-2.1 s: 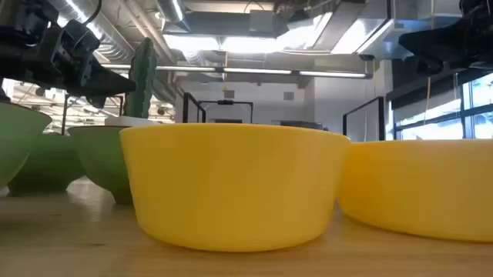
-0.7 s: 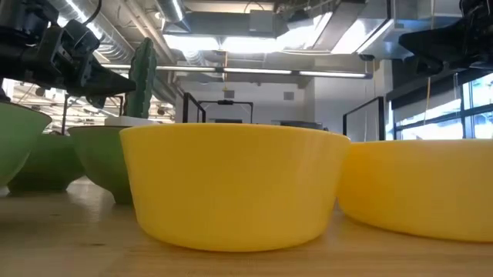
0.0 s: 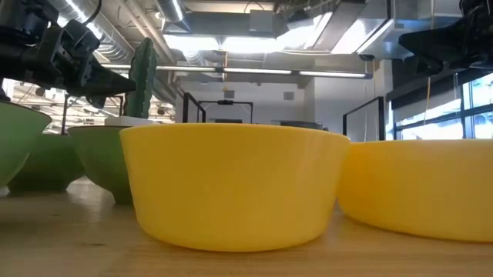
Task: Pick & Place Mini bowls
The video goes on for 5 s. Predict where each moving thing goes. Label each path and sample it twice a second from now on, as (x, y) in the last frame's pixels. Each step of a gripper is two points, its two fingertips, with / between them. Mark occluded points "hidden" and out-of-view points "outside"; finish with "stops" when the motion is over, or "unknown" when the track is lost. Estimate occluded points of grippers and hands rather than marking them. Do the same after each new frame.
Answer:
robot's left gripper: (135, 87)/(135, 87) (135, 87)/(135, 87) (135, 87)/(135, 87) (135, 87)/(135, 87) (135, 87)/(135, 87) (135, 87)/(135, 87) (138, 76)/(138, 75) (140, 65)/(140, 65) (140, 44)/(140, 44) (141, 54)/(141, 53) (157, 46)/(157, 46)
robot's right gripper: (402, 29)/(400, 30) (402, 29)/(400, 30) (402, 29)/(400, 30) (402, 29)/(400, 30) (402, 29)/(400, 30) (402, 29)/(400, 30) (405, 24)/(404, 25) (415, 18)/(413, 19) outside (388, 18)/(388, 18) (380, 31)/(380, 31)

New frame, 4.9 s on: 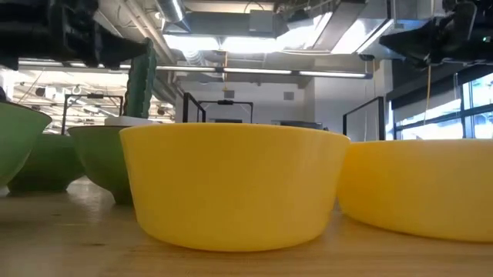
robot's left gripper: (150, 50)/(150, 50) (184, 91)/(184, 91) (185, 89)/(185, 89) (188, 59)/(188, 59) (180, 85)/(177, 80) (186, 122)/(179, 117) (181, 153)/(173, 151) (187, 160)/(179, 158) (182, 159)/(179, 159) (197, 117)/(197, 117) (233, 19)/(233, 19)

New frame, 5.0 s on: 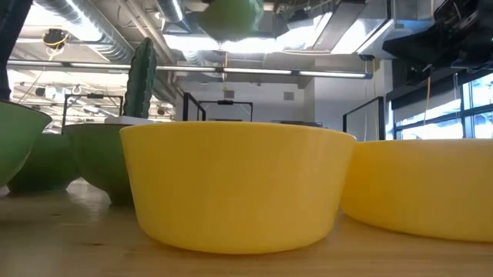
green mini bowl: (232, 15) (243, 49) hidden hidden hidden hidden hidden hidden hidden hidden hidden
robot's left gripper: (233, 19)/(233, 19) (242, 56)/(242, 56) (237, 117)/(237, 117) (231, 133)/(231, 133) (229, 139)/(229, 139) (230, 141)/(231, 141) (238, 85)/(238, 83) (207, 34)/(206, 34) (178, 31)/(178, 31) (173, 44)/(173, 44) (173, 60)/(173, 60)
robot's right gripper: (383, 37)/(382, 38) (385, 51)/(385, 52) (384, 47)/(384, 48) (384, 48)/(384, 49) (384, 50)/(384, 51) (384, 52)/(384, 53) (385, 54)/(384, 54) (385, 54)/(385, 54) (385, 54)/(384, 54) (381, 58)/(381, 58) (380, 53)/(380, 54)

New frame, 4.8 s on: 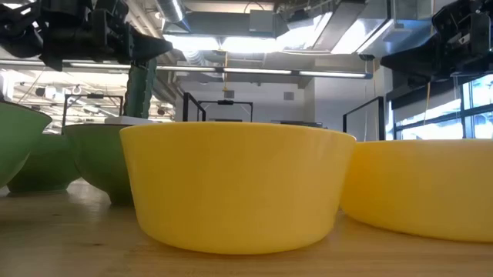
robot's left gripper: (172, 46)/(172, 46) (175, 74)/(175, 73) (176, 65)/(176, 65) (178, 57)/(177, 57) stops
robot's right gripper: (380, 53)/(380, 54) (383, 63)/(383, 63) (373, 53)/(373, 54) (298, 46)/(298, 48) (264, 84)/(264, 86) (264, 114)/(267, 120) (270, 126)/(277, 133) (273, 156)/(280, 160) (270, 165)/(273, 167) (264, 156)/(264, 156) (276, 12)/(276, 12)

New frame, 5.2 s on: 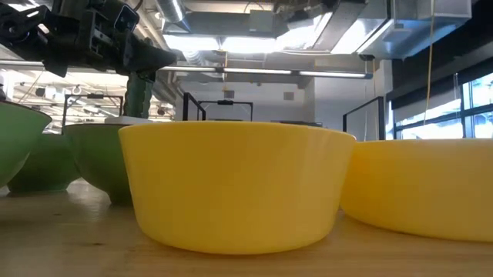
yellow mini bowl: hidden (376, 2) (388, 17) (323, 62) (295, 115) (283, 136) hidden hidden hidden hidden hidden
robot's left gripper: (175, 58)/(174, 57) (174, 60)/(174, 60) (177, 69)/(177, 68) (178, 69)/(178, 68) (177, 70)/(177, 70) (176, 76)/(175, 76) stops
robot's right gripper: outside outside (357, 15)/(357, 15) (317, 59)/(317, 59) (290, 112)/(290, 112) (285, 131)/(285, 131) (285, 138)/(285, 138) (282, 137)/(283, 138) (274, 110)/(275, 111) outside outside

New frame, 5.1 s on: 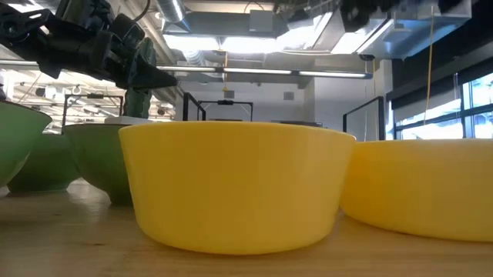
robot's left gripper: (176, 82)/(176, 82) (179, 81)/(179, 81) (183, 33)/(183, 33) (184, 47)/(184, 47) (184, 43)/(183, 43) (184, 44)/(184, 44) (184, 46)/(184, 46) (183, 39)/(183, 39) stops
robot's right gripper: outside outside outside outside (331, 29)/(331, 29) outside (363, 55)/(363, 56) (365, 85)/(364, 90) (356, 116)/(358, 120) (355, 139)/(359, 143) (351, 156)/(354, 158)

